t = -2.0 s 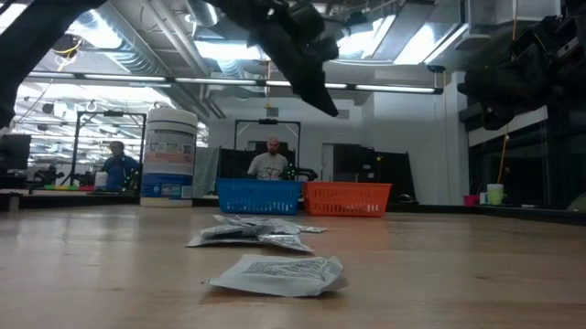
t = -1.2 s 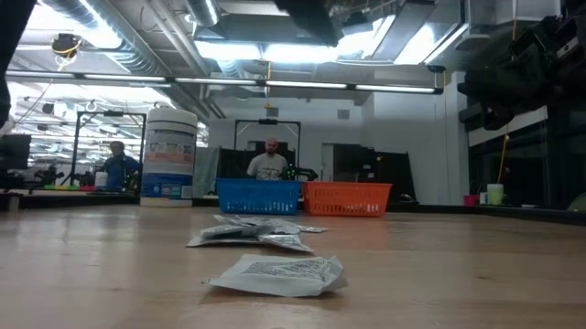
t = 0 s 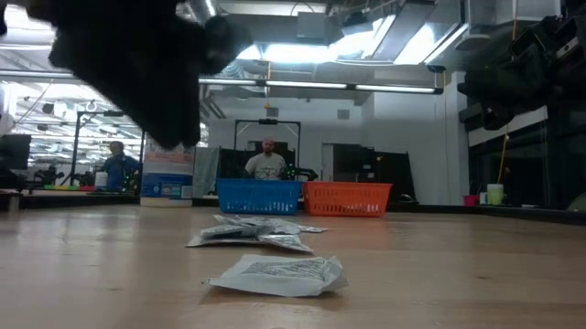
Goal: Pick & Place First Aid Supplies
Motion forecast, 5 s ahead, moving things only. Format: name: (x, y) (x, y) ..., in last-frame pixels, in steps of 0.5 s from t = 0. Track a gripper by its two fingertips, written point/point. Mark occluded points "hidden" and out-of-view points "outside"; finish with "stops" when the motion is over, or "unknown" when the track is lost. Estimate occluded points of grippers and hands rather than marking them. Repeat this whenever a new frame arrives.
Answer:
blue and white alcohol pad packet: (234, 232) (234, 232) (234, 232) (241, 231) (267, 187) (299, 132) (304, 123) (302, 126) (300, 129) (283, 147) (267, 163)
white and orange wipe packet: (283, 242) (283, 242) (283, 242) (281, 241) (276, 241) (271, 243) stops
robot's left gripper: (190, 140)/(173, 141) (244, 192)/(224, 199) (249, 215)/(231, 226) (250, 231)/(243, 239) (245, 215)/(245, 215) (307, 87)/(307, 87) (341, 104)/(341, 103) (334, 111)/(334, 111) (305, 118)/(305, 118) (280, 143)/(280, 143) (277, 153)/(277, 153)

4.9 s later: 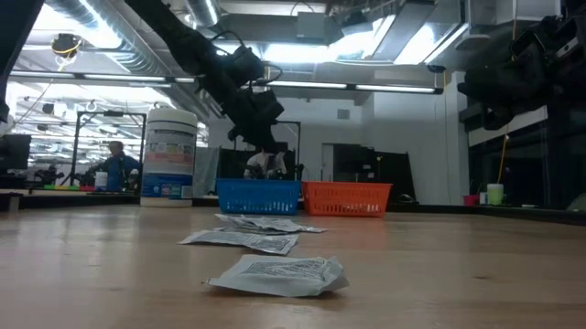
blue and white alcohol pad packet: (220, 239) (220, 239) (220, 239) (220, 239) (220, 239) (220, 239) (220, 239) (220, 239) (218, 239) (214, 240) (198, 225)
robot's left gripper: (277, 153)/(277, 153) (274, 154)/(279, 153) (285, 137)/(290, 136) (298, 117)/(300, 114) (290, 92)/(285, 86) (219, 82)/(199, 75) (166, 108)/(141, 103) (197, 177)/(173, 181) (229, 229)/(208, 241) (221, 255)/(207, 262) (183, 228)/(183, 228)

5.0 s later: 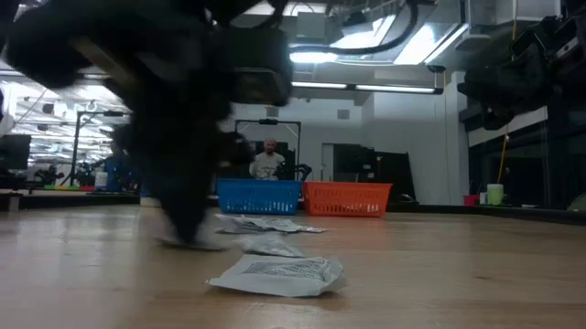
blue and white alcohol pad packet: (194, 233) (252, 110) (294, 33) (312, 41) (306, 90) (266, 164) (266, 172) (266, 177) hidden hidden hidden
robot's left gripper: (192, 236)/(192, 236) (264, 45)/(264, 45) outside outside (308, 101)/(308, 100) (272, 151)/(272, 151) (270, 158)/(271, 158) (271, 156)/(277, 157) (286, 149)/(290, 150) (293, 146)/(294, 147) (291, 149)/(280, 152)

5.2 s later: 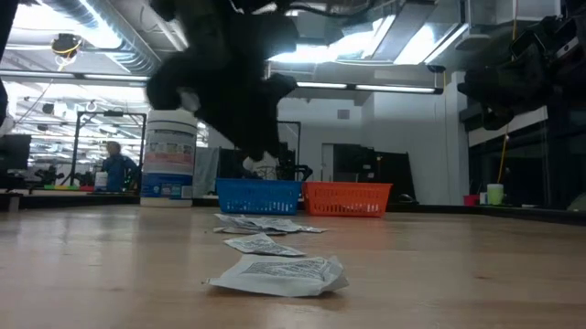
white and orange wipe packet: (242, 221) (242, 221) (242, 221) (242, 221) (243, 220) (246, 210) (258, 165) (272, 141) (272, 140) (273, 137) (267, 152)
robot's left gripper: (275, 154)/(259, 158) (234, 179)/(210, 183) (230, 208)/(206, 216) (238, 220)/(212, 229) (233, 225)/(219, 230) (214, 204)/(214, 204) (235, 148)/(234, 148) (263, 131)/(263, 131) (262, 138)/(262, 138) (269, 134)/(269, 134) (263, 151)/(263, 151)

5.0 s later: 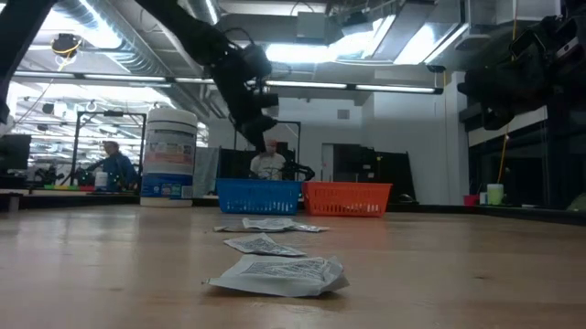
robot's left gripper: (263, 151)/(263, 151) (264, 153)/(264, 153) (268, 153)/(268, 153) (267, 155)/(267, 155) (270, 152)/(270, 152) (286, 145)/(284, 146) (297, 137)/(290, 136) (289, 104)/(271, 101) (285, 126)/(255, 125) (285, 217)/(264, 220) (261, 237)/(241, 240)

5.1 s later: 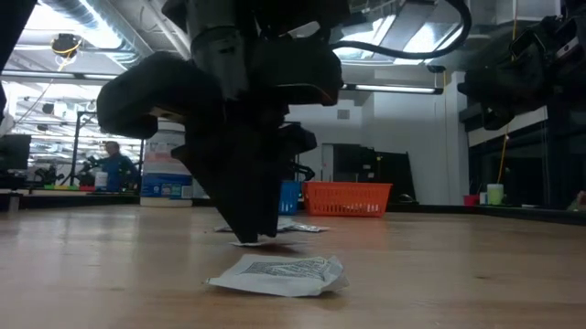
white and orange wipe packet: (266, 242) (275, 235) (276, 246) (271, 250) (270, 250) (270, 250) (270, 250) (270, 250) (277, 249) (267, 246) (251, 244)
robot's left gripper: (264, 238)/(246, 241) (264, 240)/(264, 240) (262, 185)/(262, 185) (278, 108)/(278, 108) (189, 132)/(189, 132) (245, 103)/(244, 103) (268, 138)/(239, 118) (275, 190)/(244, 184) (259, 259)/(231, 269) (231, 265)/(231, 265) (239, 234)/(239, 234)

